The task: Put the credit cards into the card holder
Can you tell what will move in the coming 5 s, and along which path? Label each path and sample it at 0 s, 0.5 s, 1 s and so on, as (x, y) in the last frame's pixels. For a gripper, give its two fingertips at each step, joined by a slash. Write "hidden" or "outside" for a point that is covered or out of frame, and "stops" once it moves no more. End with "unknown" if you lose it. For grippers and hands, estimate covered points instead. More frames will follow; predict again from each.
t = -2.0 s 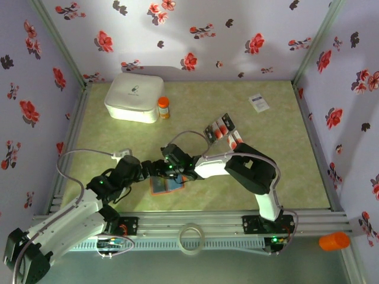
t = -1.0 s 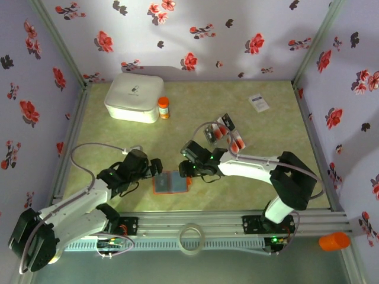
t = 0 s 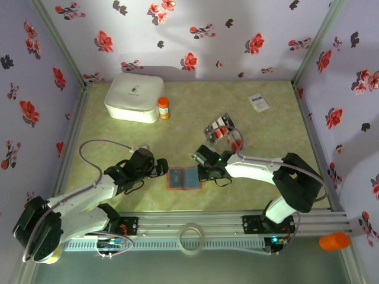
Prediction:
red and white credit card: (233, 143) (233, 143) (233, 146) (234, 144) (234, 143) (232, 144) (219, 153) (206, 162) (200, 166) (195, 169) (192, 171)
robot's left gripper: (145, 168)/(164, 164) (148, 168)/(168, 164) (149, 168)/(168, 165) (149, 167)/(169, 164) (148, 166)/(168, 163) (148, 166)/(168, 163) (153, 167)/(173, 165) (159, 172)/(180, 174) (156, 173)/(177, 175) (153, 177)/(174, 179) (152, 177)/(173, 179)
robot's right gripper: (206, 174)/(206, 174) (208, 167)/(216, 166) (228, 139)/(237, 139) (231, 141)/(237, 140) (234, 142)/(235, 142) (232, 139)/(232, 138) (221, 140)/(222, 140) (207, 160)/(207, 160) (205, 164)/(205, 164) (199, 168)/(199, 168) (196, 170)/(197, 170)

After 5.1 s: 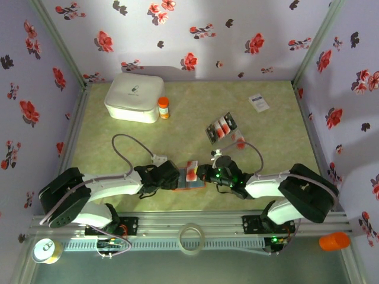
red and white credit card: (192, 171) (191, 171) (190, 171) (189, 174) (189, 176) (188, 178) (185, 178) (183, 179) (183, 179) (178, 179) (178, 179)
robot's right gripper: (196, 170)/(196, 170) (195, 170)/(195, 170) (194, 170)/(195, 170) (193, 172)/(194, 173) (194, 175)/(195, 175) (194, 177)/(195, 177) (188, 177)/(188, 177) (188, 173)/(193, 173) (189, 175)/(190, 175) (182, 176)/(183, 176) (181, 173)/(182, 173)

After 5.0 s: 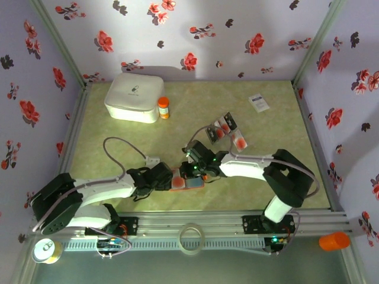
robot's left gripper: (145, 178)/(166, 179) (140, 177)/(161, 177) (142, 178)/(163, 178) (143, 177)/(164, 178) (138, 174)/(159, 173) (143, 168)/(164, 167) (160, 168)/(181, 170) (164, 169)/(185, 171) (163, 171)/(184, 173) (163, 173)/(184, 176) (163, 175)/(182, 177)
robot's right gripper: (181, 174)/(182, 173) (186, 179)/(187, 178) (183, 182)/(184, 182) (182, 182)/(182, 182) (184, 175)/(187, 175) (199, 166)/(202, 166) (202, 165)/(204, 165) (198, 168)/(198, 168) (191, 169)/(192, 169) stops

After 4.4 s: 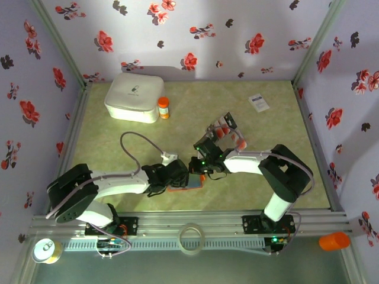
robot's left gripper: (163, 173)/(184, 175) (163, 175)/(182, 177) (163, 175)/(182, 177) (163, 175)/(182, 177) (159, 172)/(180, 174) (138, 168)/(159, 165) (135, 170)/(156, 167) (137, 171)/(158, 168) (142, 172)/(163, 170) (146, 173)/(167, 171) (146, 173)/(167, 171)
robot's right gripper: (190, 169)/(191, 169) (190, 169)/(190, 169) (188, 167)/(194, 167) (187, 169)/(192, 170) (182, 167)/(188, 168) (171, 177)/(179, 177) (167, 177)/(175, 178) (174, 165)/(182, 166) (205, 131)/(214, 131) (211, 129)/(217, 127) (213, 133)/(217, 132)

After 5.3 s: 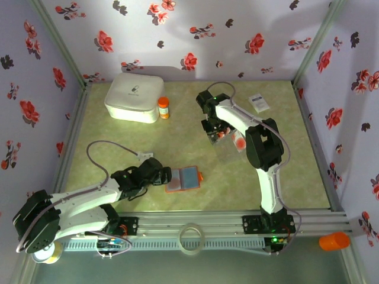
black credit card: (212, 134) (209, 132) (205, 129) (200, 138) (194, 165) (189, 169) (187, 170) (186, 172) stops
robot's left gripper: (146, 173)/(167, 171) (147, 173)/(167, 171) (147, 173)/(167, 171) (147, 173)/(168, 172) (150, 177)/(171, 179) (149, 177)/(171, 178) (147, 179)/(168, 181) stops
robot's right gripper: (214, 133)/(217, 132) (212, 134)/(212, 133) (210, 126)/(210, 126) (201, 141)/(201, 141) (198, 167)/(199, 167) (194, 170)/(194, 170) (191, 172)/(192, 172) stops

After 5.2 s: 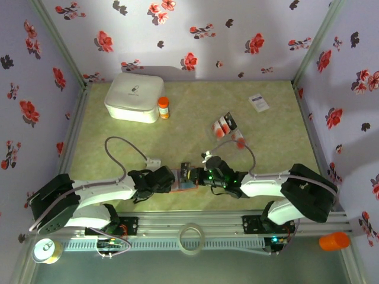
black credit card: (185, 173) (183, 172) (181, 172) (180, 174) (182, 177) (182, 178) (180, 179) (179, 179) (179, 180) (177, 180) (175, 180)
robot's right gripper: (189, 174)/(190, 174) (187, 174)/(187, 174) (185, 174)/(185, 174) (184, 176)/(184, 176) (187, 178)/(187, 178) (187, 180)/(187, 180) (185, 181)/(186, 181) (186, 182)/(186, 182) (185, 182)/(185, 182) (182, 182)/(183, 182) (178, 180)/(184, 180)

